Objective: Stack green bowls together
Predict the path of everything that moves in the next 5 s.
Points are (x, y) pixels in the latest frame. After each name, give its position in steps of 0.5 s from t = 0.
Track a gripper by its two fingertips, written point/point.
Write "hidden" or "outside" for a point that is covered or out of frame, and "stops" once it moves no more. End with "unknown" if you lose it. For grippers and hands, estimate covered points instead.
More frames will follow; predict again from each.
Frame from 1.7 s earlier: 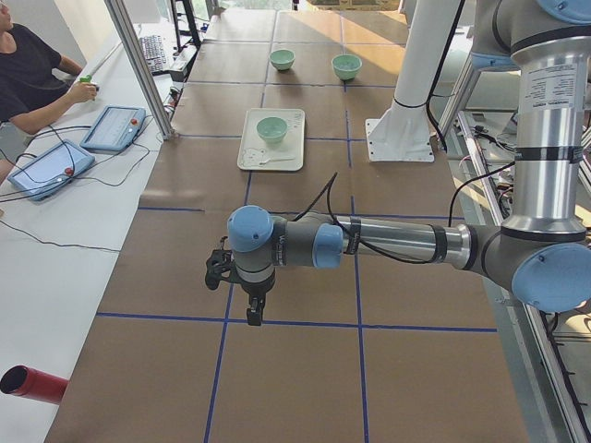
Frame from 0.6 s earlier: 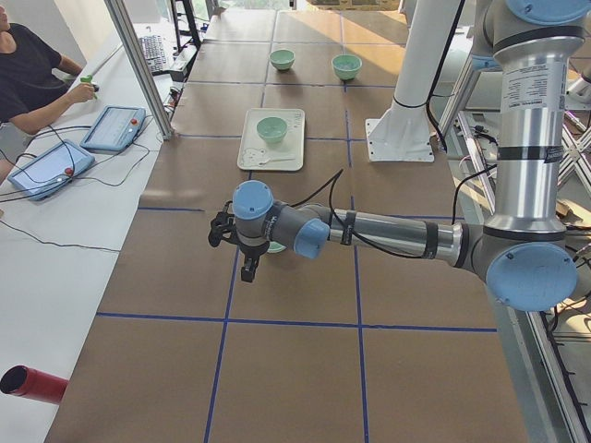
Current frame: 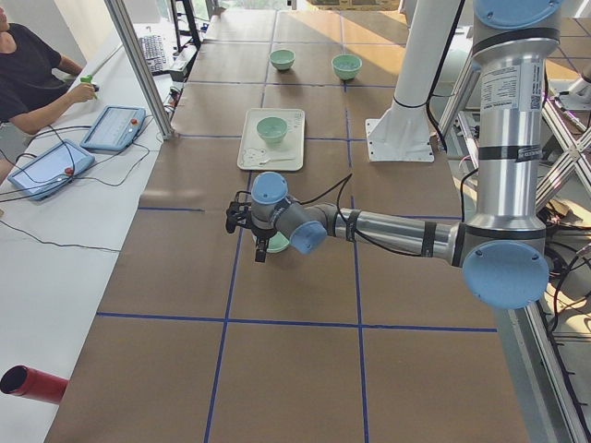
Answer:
green bowl: (272, 239) (272, 239) (272, 239) (269, 229) (264, 206) (258, 184) (254, 166) (251, 149) (254, 135) (262, 122) (267, 120)
robot's left gripper: (262, 257)/(265, 232) (267, 259)/(270, 236) (269, 263)/(272, 241) (271, 254)/(271, 249) (275, 237)/(275, 235) (265, 202)/(265, 200) (257, 176)/(257, 175) (256, 155)/(256, 154) (262, 142)/(261, 141) (267, 129)/(267, 129) (275, 129)/(275, 128)
robot's right gripper: (289, 6)/(289, 0) (284, 13)/(285, 7) (282, 19)/(283, 14) (279, 22)/(280, 16) (276, 28)/(276, 22) (273, 34)/(274, 28) (276, 47)/(277, 41) (282, 55)/(283, 48) (283, 56)/(284, 53) (282, 53)/(283, 53) (277, 44)/(277, 43)

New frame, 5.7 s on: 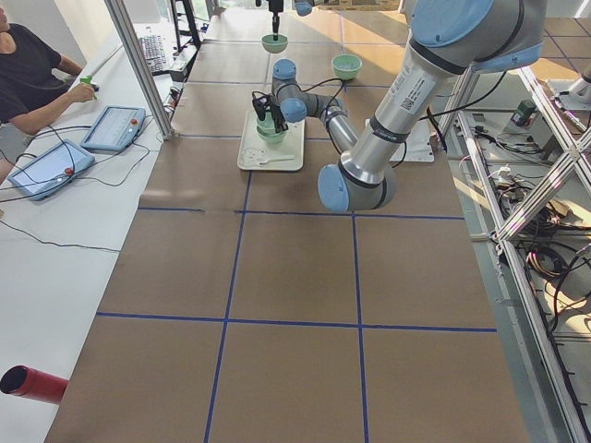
green bowl: (274, 43) (273, 42) (270, 46) (265, 59) hidden hidden hidden hidden hidden hidden (271, 123)
robot's left gripper: (278, 133)/(278, 132) (275, 137)/(269, 124) (268, 141)/(262, 124) (260, 149)/(257, 130) (245, 159)/(246, 140) (234, 176)/(237, 156) (233, 179)/(236, 159) (233, 179)/(236, 159) (233, 179)/(236, 159) (228, 192)/(234, 170) (222, 234)/(233, 209)
robot's right gripper: (276, 41)/(276, 41) (275, 40)/(275, 40) (270, 44)/(271, 44) (270, 70)/(270, 70) (273, 93)/(273, 93) (271, 105)/(271, 104) (272, 109)/(272, 109) (271, 113)/(274, 108) (265, 101)/(269, 94) (269, 76)/(270, 67) (276, 55)/(273, 46)

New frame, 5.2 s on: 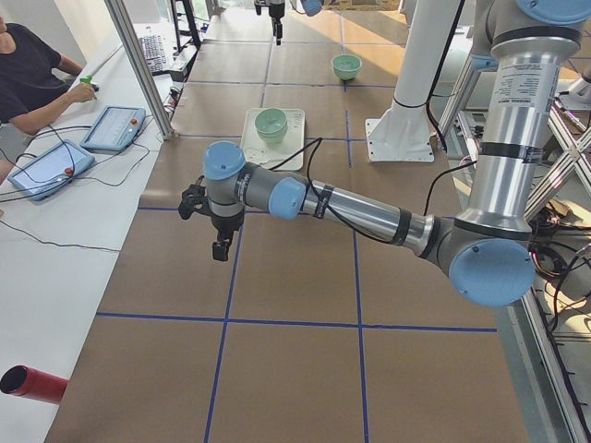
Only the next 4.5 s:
robot's left gripper: (224, 262)/(236, 234) (243, 300)/(252, 269) (256, 317)/(264, 284) (262, 322)/(269, 289) stops
robot's right gripper: (280, 44)/(276, 35) (288, 22)/(285, 15) (293, 14)/(290, 8) (295, 9)/(293, 3) stops

